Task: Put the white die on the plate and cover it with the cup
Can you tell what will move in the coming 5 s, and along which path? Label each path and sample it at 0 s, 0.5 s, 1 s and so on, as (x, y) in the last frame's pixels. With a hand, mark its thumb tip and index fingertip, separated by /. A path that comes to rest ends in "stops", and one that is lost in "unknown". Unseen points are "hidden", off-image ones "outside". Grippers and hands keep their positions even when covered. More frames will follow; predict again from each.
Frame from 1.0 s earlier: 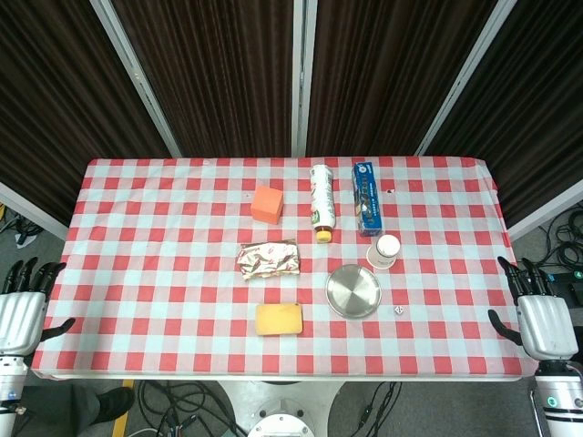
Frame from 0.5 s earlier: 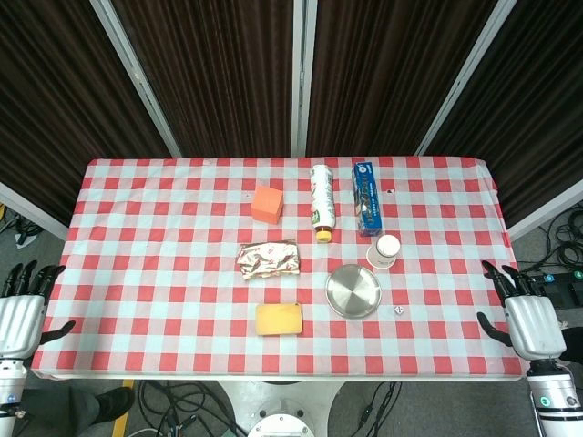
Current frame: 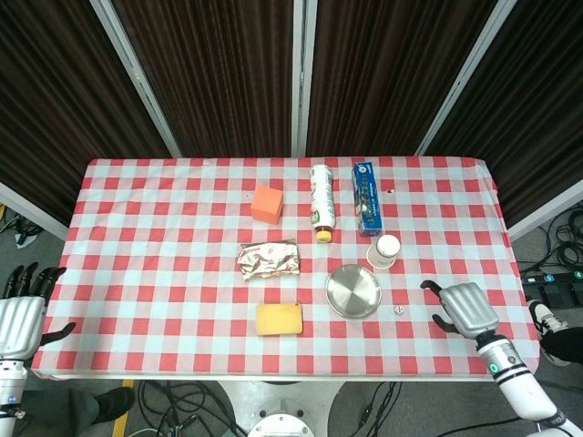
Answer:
small white die: (398, 310) (398, 310) (398, 310) (377, 293) (353, 291) (348, 290) (348, 290) (348, 290) hidden hidden hidden
white paper cup: (383, 251) (383, 251) (383, 251) (383, 251) (383, 251) (383, 251) (383, 251) (383, 251) (364, 276) (355, 282) (352, 279)
right robot hand: (434, 317)/(422, 286) (412, 316)/(401, 297) (401, 315)/(394, 304) (380, 300)/(373, 289) (359, 294)/(338, 261) (394, 267)/(388, 219) (398, 261)/(396, 216) (385, 259)/(382, 231) (366, 285)/(358, 262) (357, 292)/(347, 268) (355, 289)/(345, 265)

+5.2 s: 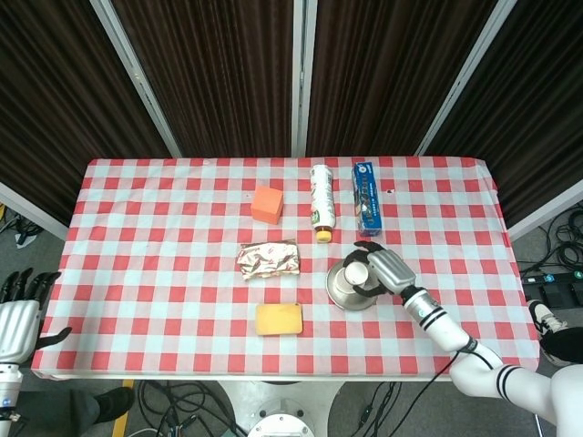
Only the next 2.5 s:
white paper cup: (351, 278) (353, 276) (348, 287) (346, 291) (346, 294) (362, 264)
round metal plate: (353, 284) (350, 289) (350, 290) (349, 294) stops
right robot hand: (354, 288)/(344, 264) (356, 286)/(346, 262) (351, 297)/(339, 274) (349, 302)/(337, 279) (349, 304)/(336, 281) (364, 274)/(354, 250)

